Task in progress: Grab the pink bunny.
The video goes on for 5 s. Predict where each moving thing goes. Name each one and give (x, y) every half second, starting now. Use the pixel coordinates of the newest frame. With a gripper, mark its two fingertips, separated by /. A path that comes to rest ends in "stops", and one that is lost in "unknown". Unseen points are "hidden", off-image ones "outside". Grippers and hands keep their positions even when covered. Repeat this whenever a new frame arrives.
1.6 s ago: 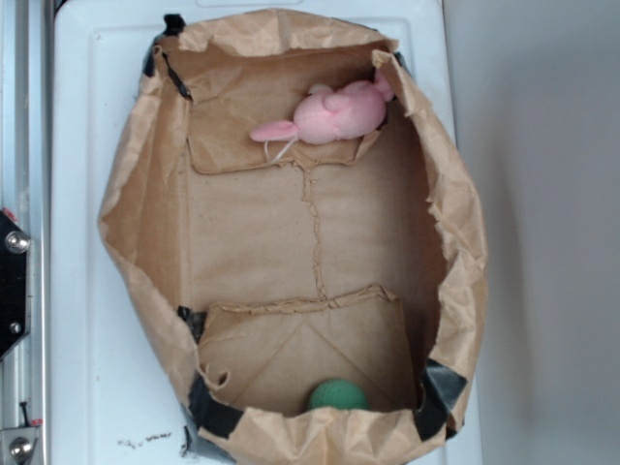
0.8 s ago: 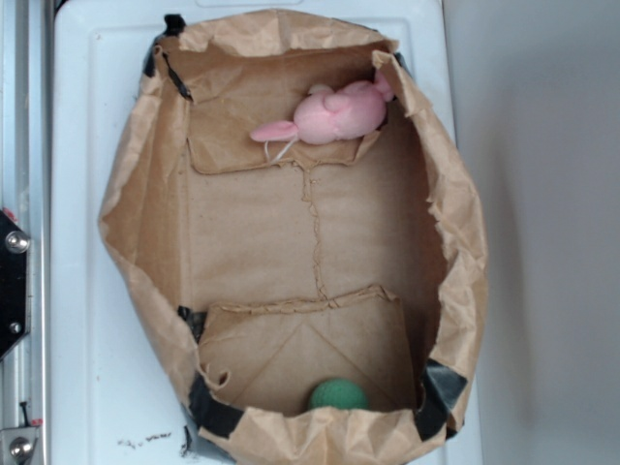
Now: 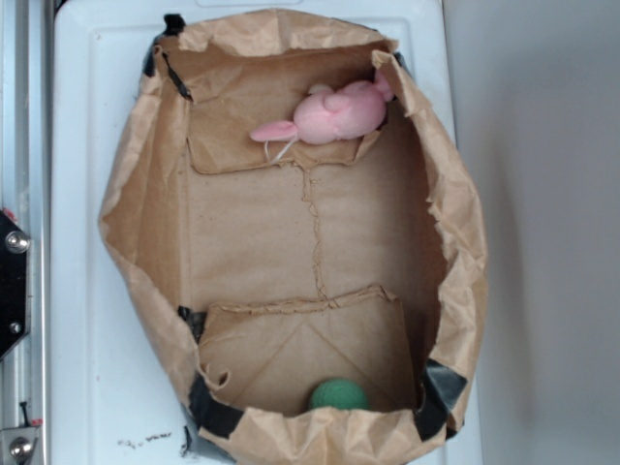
black robot gripper: outside outside outside (211, 253)/(240, 439) (271, 186)/(280, 357) (310, 143)/(310, 300) (325, 124)/(325, 274) (328, 118)/(331, 267) (331, 102)/(349, 247) (334, 86)/(367, 227) (334, 73)/(366, 203)

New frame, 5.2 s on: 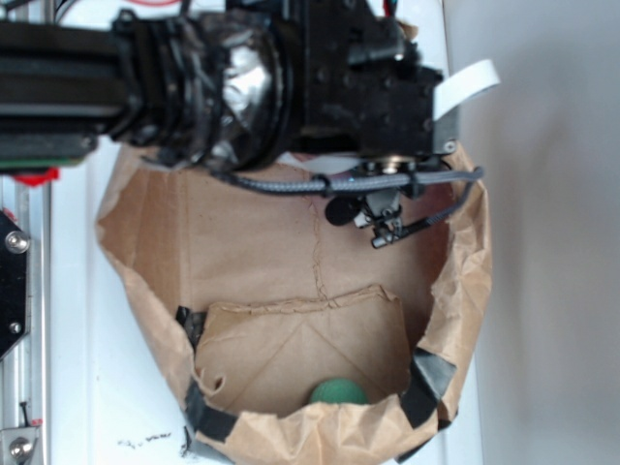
black robot gripper: (334, 68)/(363, 194) (334, 66)/(363, 187) (334, 64)/(360, 179) (332, 66)/(357, 174) (327, 70)/(351, 180) (312, 80)/(339, 202) (321, 76)/(349, 200) (337, 68)/(366, 189) (338, 64)/(365, 176) (326, 70)/(351, 166) (322, 76)/(345, 161)

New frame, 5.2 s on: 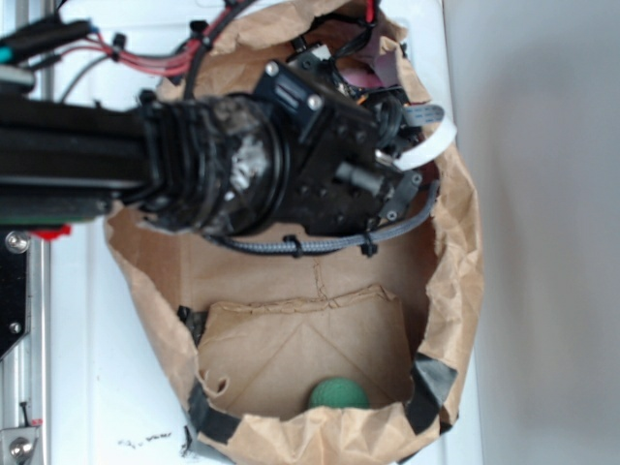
pink plush bunny: (331, 108) (330, 108) (329, 108) (313, 135) (310, 147) hidden hidden hidden (314, 141) (314, 141) hidden
black robot gripper: (322, 78)/(345, 160) (326, 90)/(342, 148) (329, 99)/(339, 131) (305, 134)/(315, 167) (281, 165)/(289, 203) (297, 153)/(306, 199) (327, 111)/(339, 199) (314, 111)/(312, 213) (308, 108)/(293, 217) (316, 100)/(302, 207) (325, 95)/(312, 194)

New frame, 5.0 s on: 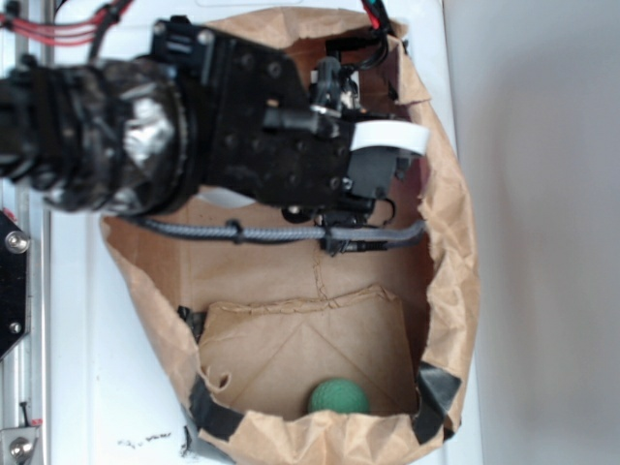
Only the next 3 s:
black robot gripper: (325, 95)/(312, 194) (322, 103)/(311, 183) (320, 111)/(310, 172) (310, 125)/(305, 164) (296, 145)/(294, 182) (300, 157)/(301, 200) (302, 165)/(304, 211)

